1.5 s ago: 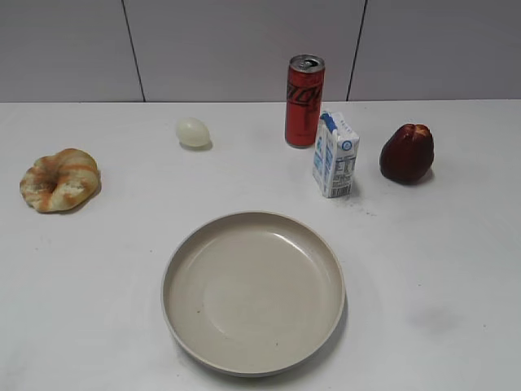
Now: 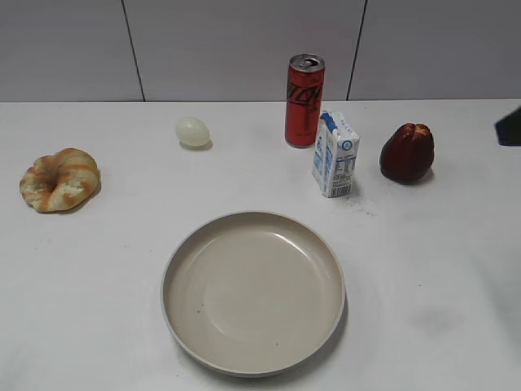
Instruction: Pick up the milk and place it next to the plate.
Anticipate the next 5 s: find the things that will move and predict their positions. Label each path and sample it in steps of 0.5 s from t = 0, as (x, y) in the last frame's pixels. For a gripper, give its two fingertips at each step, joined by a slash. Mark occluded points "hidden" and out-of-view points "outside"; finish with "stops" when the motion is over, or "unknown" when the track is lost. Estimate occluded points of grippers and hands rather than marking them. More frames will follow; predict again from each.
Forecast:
blue and white milk carton: (335, 154) (335, 154) (335, 154) (335, 154) (332, 150) (313, 136) (279, 140) (266, 152) (263, 164) (262, 179) (262, 182)
robot's right gripper: (497, 129)/outside (350, 90)/(397, 78) (318, 131)/(359, 123) (314, 156)/(345, 150) (321, 152)/(338, 147) (288, 134)/(301, 127) (262, 154)/(270, 141) (258, 159)/(260, 143) (256, 175)/(257, 159) (255, 192)/(257, 174) (250, 175)/(256, 145)

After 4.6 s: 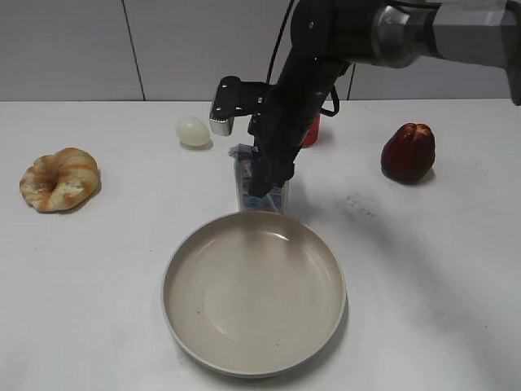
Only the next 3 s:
robot's right gripper: (254, 193)/(257, 172) (250, 153)/(258, 120) (351, 26)/(389, 1) (519, 67)/outside outside outside outside

